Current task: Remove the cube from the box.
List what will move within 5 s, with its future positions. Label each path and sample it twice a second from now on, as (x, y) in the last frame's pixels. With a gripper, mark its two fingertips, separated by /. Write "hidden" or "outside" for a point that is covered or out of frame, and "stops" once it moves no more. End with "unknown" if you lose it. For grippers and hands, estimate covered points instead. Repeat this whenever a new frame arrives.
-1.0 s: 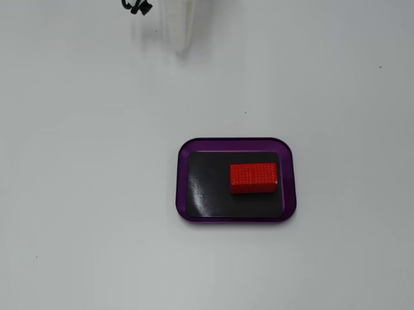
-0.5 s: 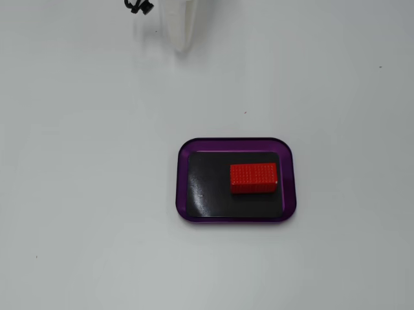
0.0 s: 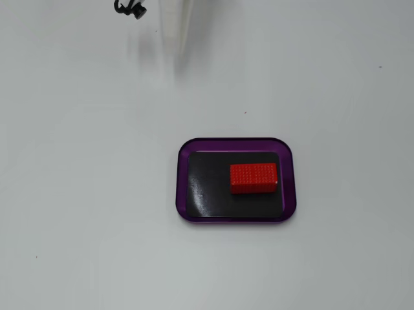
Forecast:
red block: (254, 178) (254, 178) (254, 178) (254, 178) (254, 178) (254, 172) (256, 156) (250, 84) (231, 71) (226, 84) (227, 93)
white robot gripper: (172, 54)/(177, 54) (204, 37)/(206, 37) (237, 96)/(237, 95) (265, 155)/(261, 141) (274, 194)/(269, 166) (272, 194)/(268, 167) (271, 172)/(267, 149) (265, 99)/(261, 79) (243, 83)/(240, 66) (236, 92)/(234, 76) (235, 92)/(234, 77)

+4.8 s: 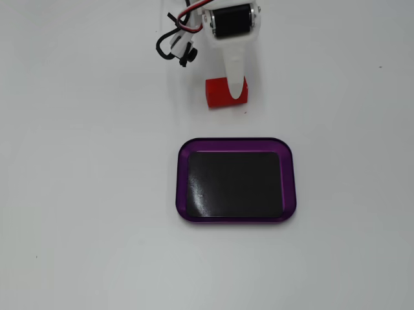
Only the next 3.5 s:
white robot gripper: (235, 98)/(234, 82) (235, 83)/(234, 70) (231, 52)/(230, 48) (211, 55)/(212, 53) (202, 54)/(204, 52) stops

